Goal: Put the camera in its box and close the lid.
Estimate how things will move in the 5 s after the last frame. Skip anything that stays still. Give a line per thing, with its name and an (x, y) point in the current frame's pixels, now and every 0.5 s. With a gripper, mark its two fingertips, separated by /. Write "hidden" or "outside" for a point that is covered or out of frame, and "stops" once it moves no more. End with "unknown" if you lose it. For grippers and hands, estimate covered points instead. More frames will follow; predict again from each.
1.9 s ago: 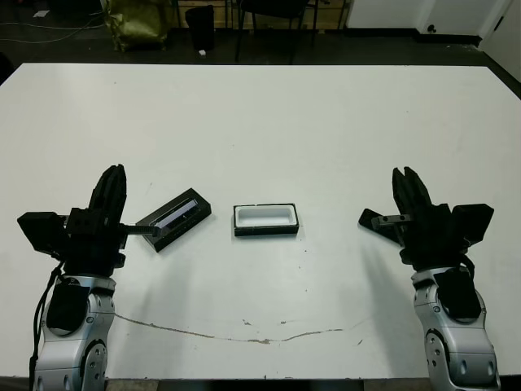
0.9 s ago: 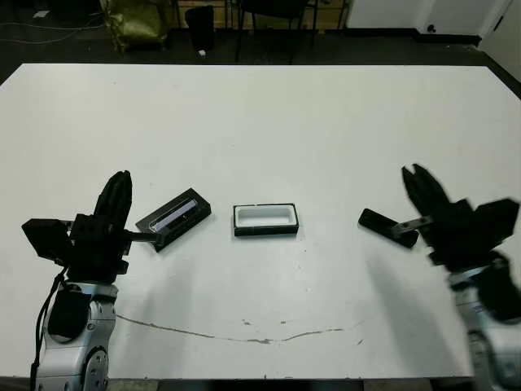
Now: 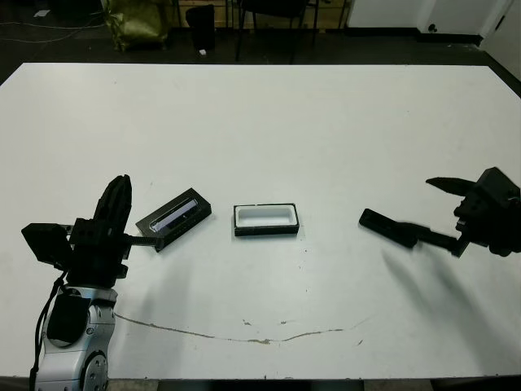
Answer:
black camera: (388, 228) (387, 224) (386, 220) (380, 218) (379, 216) (353, 168) (297, 189) (264, 209) (263, 212) (267, 211) (271, 210)
left gripper: (121, 175)/(128, 174) (121, 176)/(128, 176) (122, 178)/(128, 177) (122, 178)/(129, 178) (122, 179)/(129, 178) (125, 181)/(131, 180) (126, 182)/(132, 181) (126, 182)/(133, 182) (127, 183)/(133, 182) (127, 185)/(133, 184) (126, 187)/(132, 187)
right gripper: (392, 226)/(426, 181) (395, 229)/(417, 197) (398, 233)/(408, 213) (393, 233)/(398, 218) (392, 231)/(397, 216) (366, 186)/(371, 168) (313, 200)/(313, 182) (283, 215)/(279, 198) (282, 217)/(278, 200) (285, 216)/(282, 199) (290, 216)/(287, 198)

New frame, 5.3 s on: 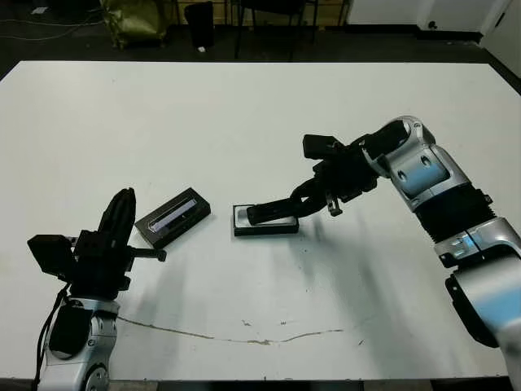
black camera: (274, 210) (272, 209) (269, 209) (267, 212) (265, 215) stops
left gripper: (125, 189)/(132, 188) (126, 190)/(133, 189) (128, 191)/(134, 190) (128, 191)/(134, 191) (128, 192)/(134, 191) (128, 192)/(135, 191) (129, 192)/(135, 191) (127, 191)/(134, 190) (123, 185)/(130, 184) (133, 182)/(143, 184) (142, 182)/(162, 197)
right gripper: (292, 216)/(290, 198) (290, 214)/(287, 197) (287, 214)/(284, 197) (285, 217)/(282, 200) (282, 220)/(279, 203) (282, 202)/(287, 171) (282, 185)/(296, 139) (297, 169)/(320, 120) (358, 196)/(375, 182) (374, 217)/(383, 215) (371, 216)/(380, 214)

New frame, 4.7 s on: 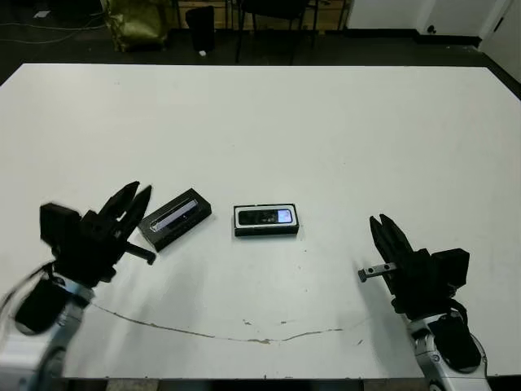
black box lid: (173, 219) (173, 219) (173, 219) (173, 219) (173, 219) (173, 219) (173, 219) (175, 221) (178, 205) (181, 185) (243, 164)
left gripper: (138, 182)/(151, 186) (145, 182)/(169, 205) (152, 182)/(184, 221) (157, 185)/(189, 229) (156, 191)/(187, 237) (156, 200)/(187, 242) (158, 210)/(190, 247) (165, 212)/(187, 242) (168, 196)/(187, 222) (169, 176)/(188, 198) (231, 152)/(240, 181)
right gripper: (371, 216)/(380, 214) (371, 216)/(380, 214) (371, 216)/(380, 215) (371, 219)/(381, 216) (370, 222)/(379, 220) (370, 224)/(379, 223) (370, 225)/(380, 223) (370, 225)/(380, 224) (370, 226)/(380, 224) (370, 226)/(379, 224) (367, 229)/(377, 227)

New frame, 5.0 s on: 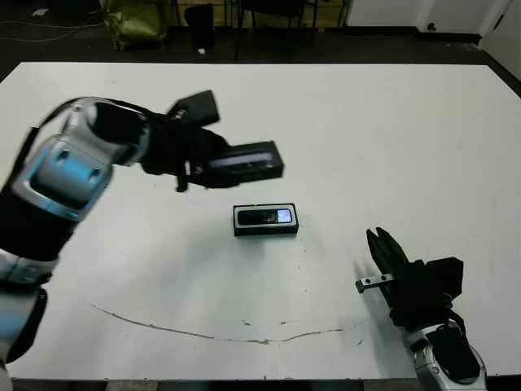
black box lid: (243, 164) (258, 191) (274, 186) (282, 188) (282, 193) (287, 199) (278, 201) (276, 202) (275, 202) (274, 203) (275, 206)
left gripper: (231, 152)/(240, 181) (246, 175)/(251, 205) (264, 168)/(268, 201) (273, 169)/(274, 202) (273, 173)/(274, 206) (276, 179)/(276, 213) (269, 182)/(268, 216) (267, 183)/(266, 216) (266, 184)/(265, 216) (266, 185)/(264, 217) (266, 188)/(264, 221)
right gripper: (367, 229)/(377, 227) (367, 231)/(376, 229) (364, 233)/(373, 232) (362, 235)/(371, 232) (359, 234)/(368, 232) (358, 234)/(367, 232) (359, 235)/(368, 234) stops

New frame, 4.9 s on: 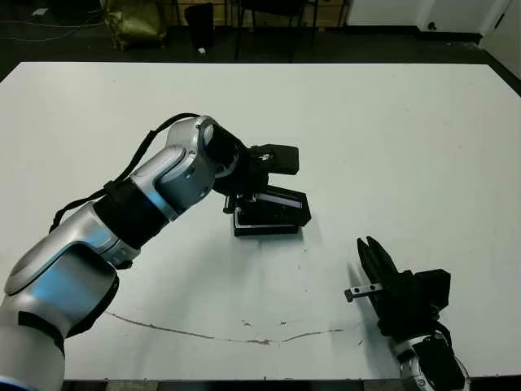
black box lid: (275, 205) (274, 209) (271, 211) (269, 212) (269, 212) (269, 213) (269, 213) (268, 216) stops
left gripper: (266, 187)/(265, 220) (264, 191)/(263, 223) (260, 192)/(260, 225) (258, 193)/(258, 226) (258, 194)/(257, 226) (257, 195)/(256, 227) (257, 196)/(255, 228) (261, 192)/(245, 239) (259, 187)/(235, 246) (234, 180)/(219, 236) (199, 178)/(188, 235)

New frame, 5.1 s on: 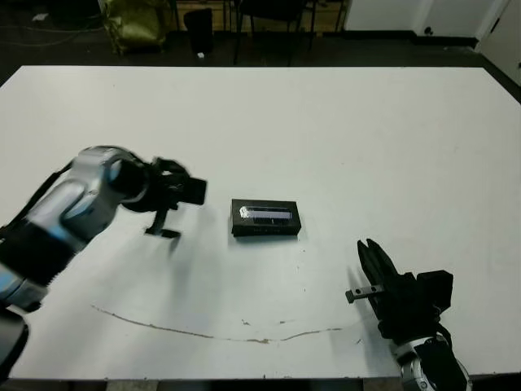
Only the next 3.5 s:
left gripper: (191, 178)/(181, 235) (207, 121)/(233, 143) (237, 171)/(251, 183) (256, 211)/(261, 215) (224, 210)/(229, 213) (162, 195)/(168, 197) (130, 192)/(137, 192) (139, 222)/(146, 221)
right gripper: (359, 240)/(368, 239) (358, 244)/(367, 242) (358, 244)/(368, 242) (358, 243)/(368, 241) (359, 241)/(368, 239) (362, 238)/(371, 236) (362, 224)/(372, 222) (362, 217)/(372, 215)

